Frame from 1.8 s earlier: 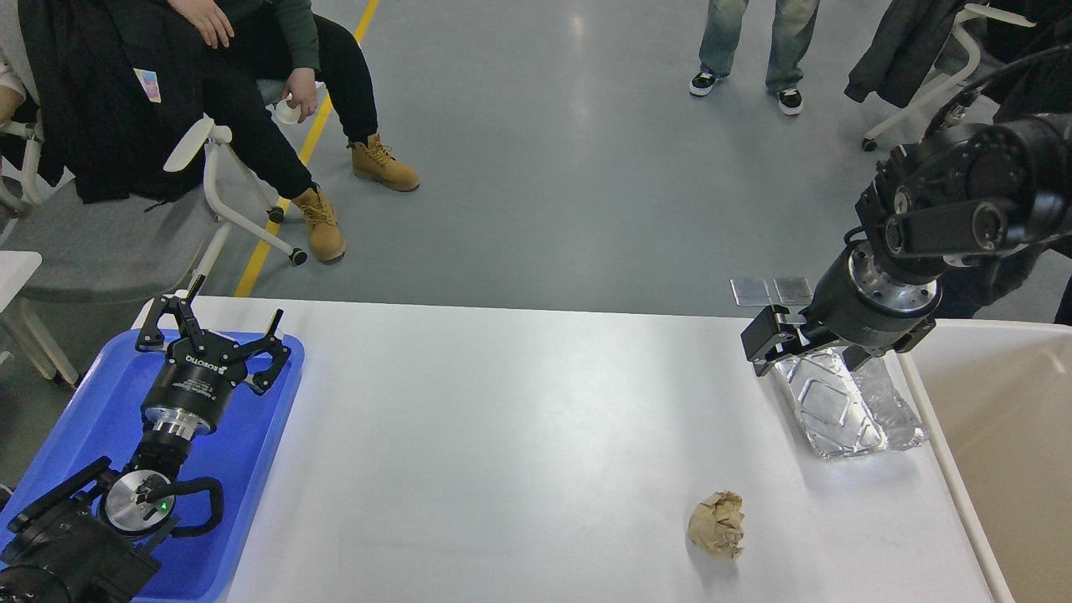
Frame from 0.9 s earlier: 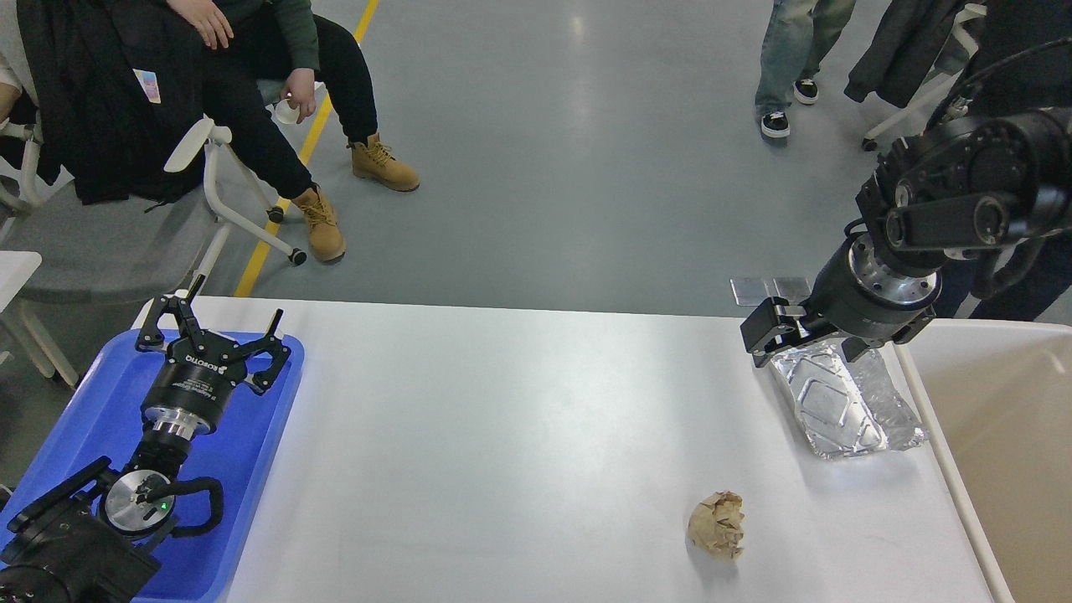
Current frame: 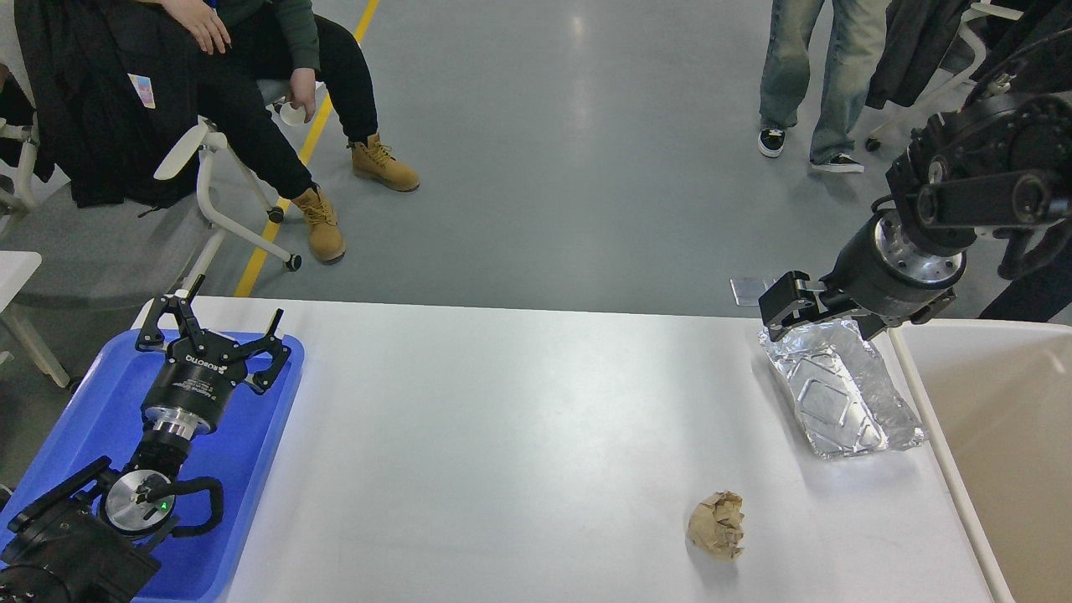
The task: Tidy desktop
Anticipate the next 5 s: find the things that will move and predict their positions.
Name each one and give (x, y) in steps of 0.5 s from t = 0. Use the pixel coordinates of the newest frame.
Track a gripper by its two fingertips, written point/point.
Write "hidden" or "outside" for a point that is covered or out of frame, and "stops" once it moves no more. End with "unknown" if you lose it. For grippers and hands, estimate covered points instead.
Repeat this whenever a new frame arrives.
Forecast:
aluminum foil tray: (841, 390) (841, 390) (841, 390) (841, 389) (841, 389) (840, 388) (836, 386) (833, 384) (844, 356) (849, 313) (866, 233)
robot's right gripper: (763, 318)/(844, 318) (790, 295)/(871, 299) (842, 268)/(918, 276) (870, 318)/(942, 323) (869, 360)/(938, 363) (866, 379)/(932, 383) (864, 398)/(908, 396) (869, 409)/(879, 408) (866, 416)/(866, 416) (876, 352)/(876, 352) (903, 267)/(903, 267)

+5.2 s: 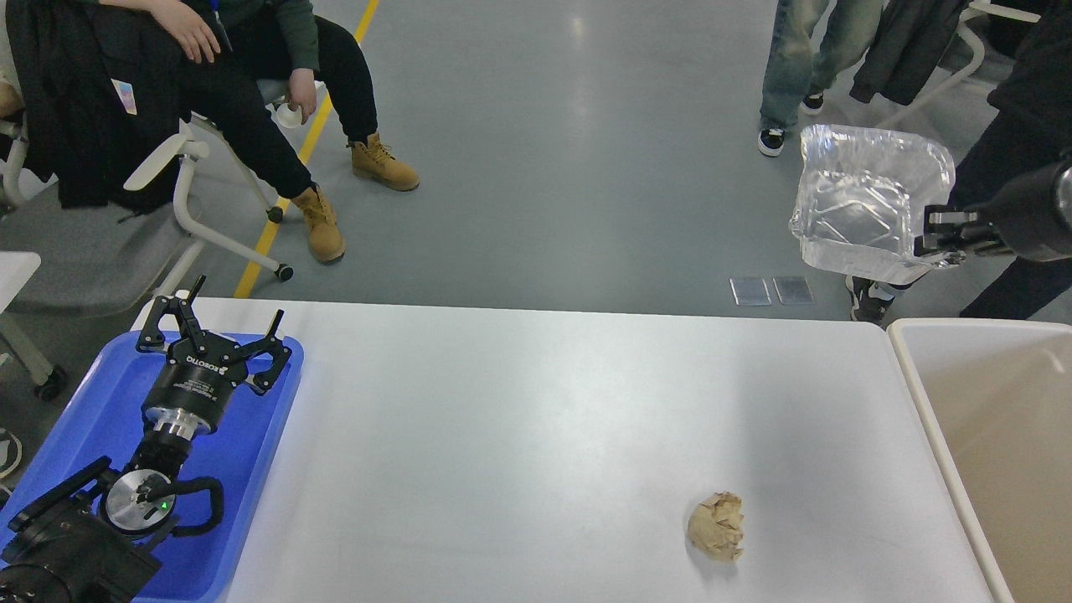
aluminum foil tray: (871, 203) (884, 166) (957, 176) (1070, 243) hidden (1070, 411) (1052, 454) (1022, 494) hidden hidden hidden
robot's right gripper: (911, 229)/(911, 229) (928, 190)/(928, 190) (997, 204)/(997, 204) outside outside outside outside outside outside outside (1033, 194)/outside

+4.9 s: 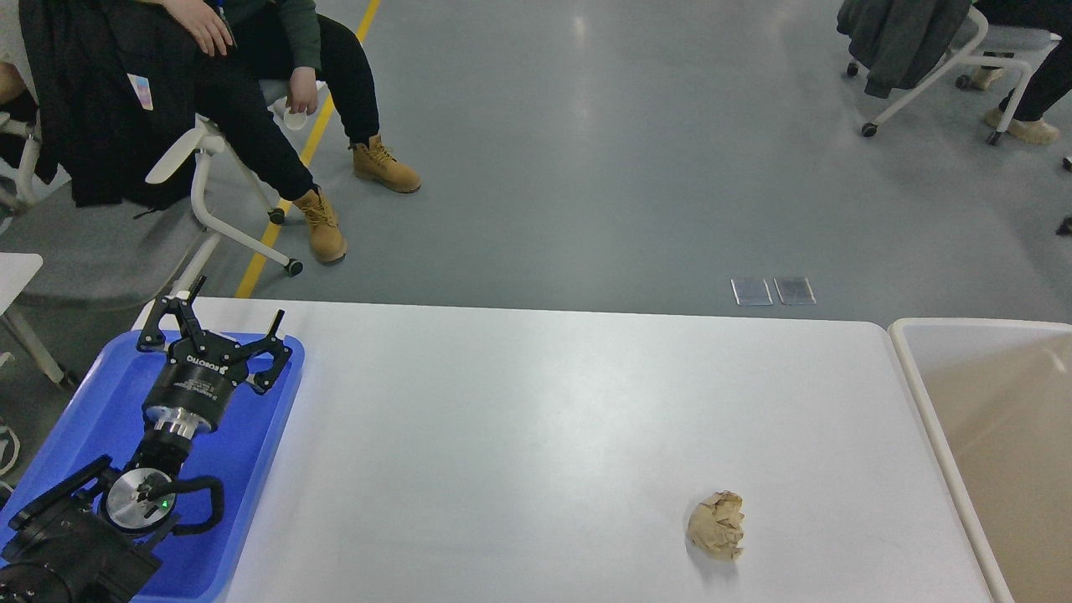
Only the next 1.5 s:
robot's right gripper: (1066, 211)/outside (886, 165)/(960, 175) (743, 217)/(817, 207) (767, 280)/(846, 272)

